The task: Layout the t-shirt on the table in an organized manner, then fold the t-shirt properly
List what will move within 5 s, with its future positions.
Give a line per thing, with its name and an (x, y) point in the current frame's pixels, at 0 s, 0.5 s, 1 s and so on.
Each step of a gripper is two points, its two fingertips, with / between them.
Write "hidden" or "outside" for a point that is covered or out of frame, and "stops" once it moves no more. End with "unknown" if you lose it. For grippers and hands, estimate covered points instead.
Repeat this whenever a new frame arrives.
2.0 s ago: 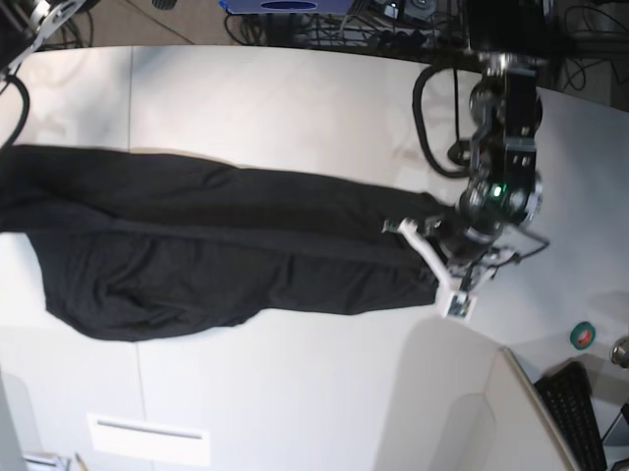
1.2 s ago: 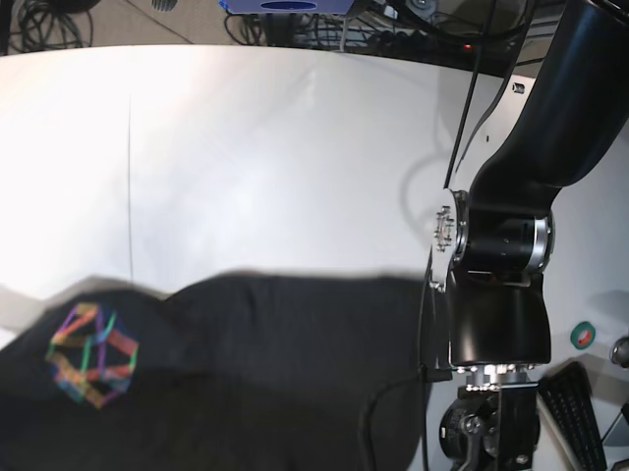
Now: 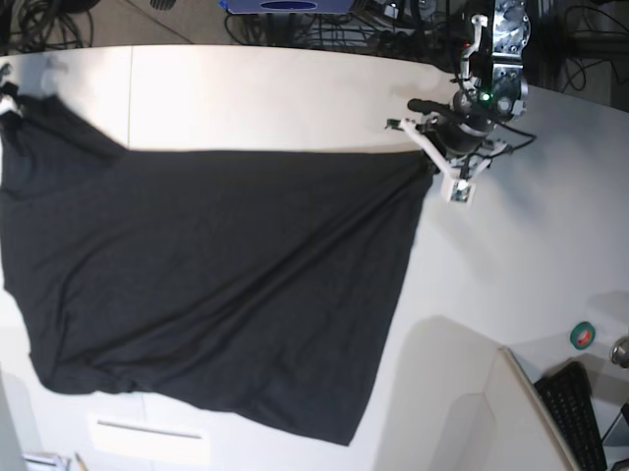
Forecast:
black t-shirt: (201, 270) (216, 241) (219, 226) (219, 231) (219, 256) (219, 268) (219, 279) stops
robot's left gripper: (422, 170)/(420, 170) (428, 138)/(426, 138) (428, 120)/(426, 119) (430, 146)/(428, 145) (418, 205)/(416, 205) (419, 226)/(417, 226) (420, 267)/(419, 268) (413, 262)/(411, 263) (439, 285)/(381, 300) (430, 198)/(388, 227) (428, 215)/(400, 238)
robot's right gripper: (11, 131)/(10, 130) (22, 64)/(21, 63) outside outside (3, 208)/(2, 208) (31, 258)/(30, 258) (25, 285)/(24, 285) (32, 287)/(31, 286) outside (11, 166)/(7, 137) (6, 183)/(7, 153)

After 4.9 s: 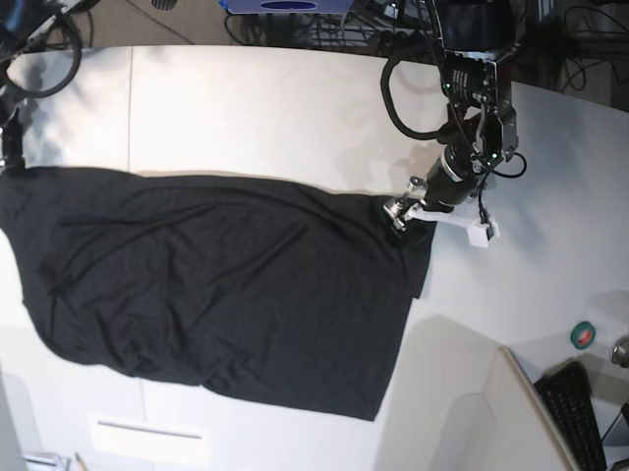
black t-shirt: (219, 282) (219, 282) (222, 279) (225, 312) (219, 360) (208, 368) (201, 309) (193, 250) (215, 217) (226, 201) (231, 194)
robot's left gripper: (431, 213)/(394, 242) (409, 219)/(408, 220) (420, 220)/(419, 221) (436, 297)/(434, 297) (409, 399)/(407, 400) outside (376, 415)/(373, 416) (408, 212)/(406, 212) (466, 146)/(464, 146) (474, 128)/(472, 129) (549, 125)/(505, 140)
robot's right gripper: (11, 174)/(11, 145) (12, 202)/(12, 172) (19, 187)/(19, 186) outside outside outside outside (1, 144)/(0, 144) (17, 109)/(17, 108) (11, 83)/(9, 81) outside

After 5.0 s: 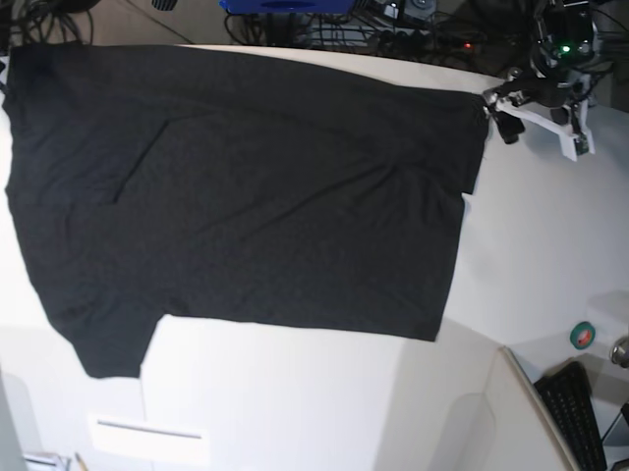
black t-shirt: (231, 194) (231, 194) (231, 194) (229, 195) (239, 194) (248, 192) stops
robot's left gripper: (549, 125)/(505, 140) (511, 187)/(511, 187) (513, 184)/(513, 184) (513, 185)/(513, 185) (506, 176)/(506, 176) (507, 177)/(507, 177) (509, 180)/(509, 180) (508, 180)/(508, 180) (508, 194)/(508, 194) (480, 257)/(429, 280) (443, 265)/(441, 266)
robot's right gripper: outside outside (15, 237)/outside (16, 236)/(15, 236) (15, 225)/(14, 225) (70, 183)/(51, 173) (41, 257)/(22, 237) (65, 250)/(51, 238) (62, 245)/(62, 244) (56, 273)/(55, 272) (54, 268)/(53, 268)

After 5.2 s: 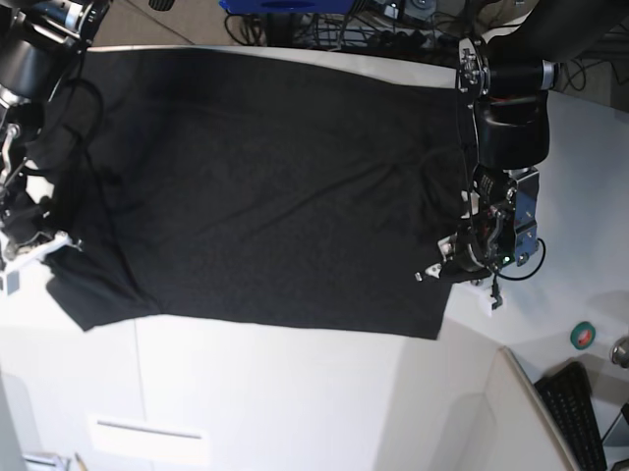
black t-shirt: (248, 192) (249, 183) (248, 169) (248, 168) (248, 168) (248, 168) (249, 172) (251, 177) (250, 185) (244, 195) (237, 202)
robot's left gripper: (446, 265)/(444, 265) (460, 254)/(458, 254) (474, 182)/(473, 182) (519, 211)/(473, 234) (496, 236)/(458, 253) (488, 243)/(451, 261) (474, 249)/(442, 260) (453, 261)/(452, 262) (422, 333)/(421, 333) (415, 369)/(413, 370) (416, 387)/(415, 387)
robot's right gripper: (54, 268)/(53, 268) (54, 267)/(53, 267) (55, 267)/(54, 266) (56, 268)/(55, 267) (56, 267)/(55, 267) (56, 266)/(55, 266) (56, 266)/(55, 266) (62, 267)/(61, 267) (52, 323)/(51, 322) (40, 340)/(39, 340) (26, 335)/(25, 335)

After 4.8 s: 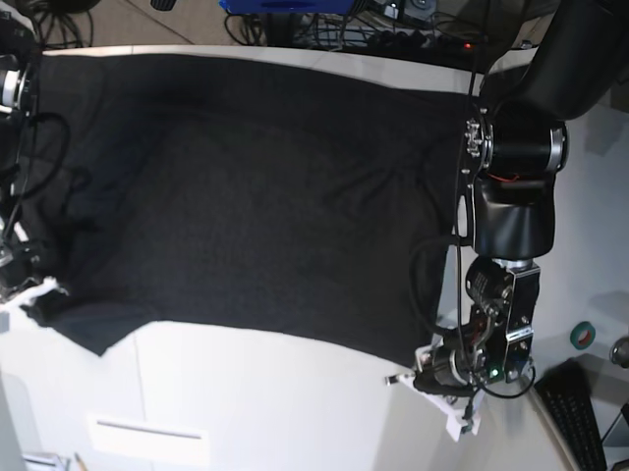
black t-shirt: (240, 203) (232, 199) (229, 183) (227, 165) (225, 154) (224, 149) (223, 144) (222, 138) (223, 135) (224, 136) (223, 155)
robot's left gripper: (416, 379)/(415, 380) (414, 333)/(412, 334) (429, 305)/(427, 306) (459, 270)/(457, 270) (464, 238)/(462, 238) (477, 183)/(476, 183) (478, 185)/(476, 185) (480, 186)/(478, 186) (484, 184)/(482, 184) (539, 194)/(508, 197) (420, 180)/(420, 180)
robot's right gripper: (39, 324)/(38, 324) (33, 308)/(32, 308) (33, 274)/(32, 274) outside (1, 188)/(0, 188) (11, 159)/(10, 158) (21, 141)/(21, 141) outside (20, 118)/(19, 118) outside (33, 138)/(33, 138)

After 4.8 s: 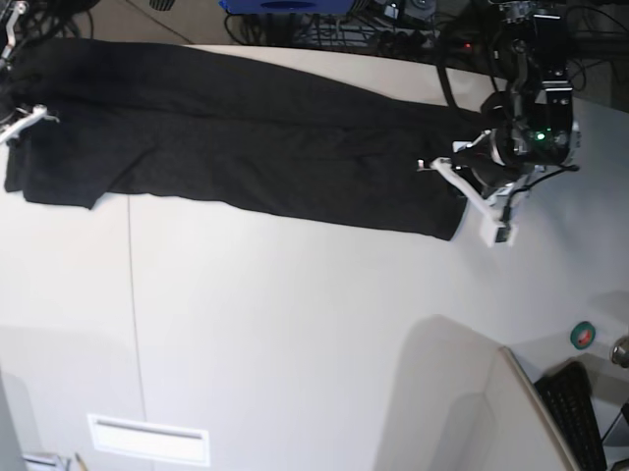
black t-shirt: (224, 136) (221, 177) (222, 201) (225, 205) (225, 205) (225, 205) (239, 203) (254, 200) (260, 199) stops
robot's left gripper: (455, 191)/(449, 191) (422, 179)/(421, 179) (430, 265)/(430, 265) (518, 246)/(462, 252) (484, 222)/(435, 229) (450, 227)/(446, 227) (516, 241)/(512, 241) (375, 230)/(370, 228) (332, 226)/(327, 225) (333, 217)/(329, 216) (333, 222)/(284, 201)
robot's right gripper: (13, 148)/(13, 148) (24, 165)/(23, 165) outside (7, 221)/(7, 221) (7, 216)/(7, 216) stops

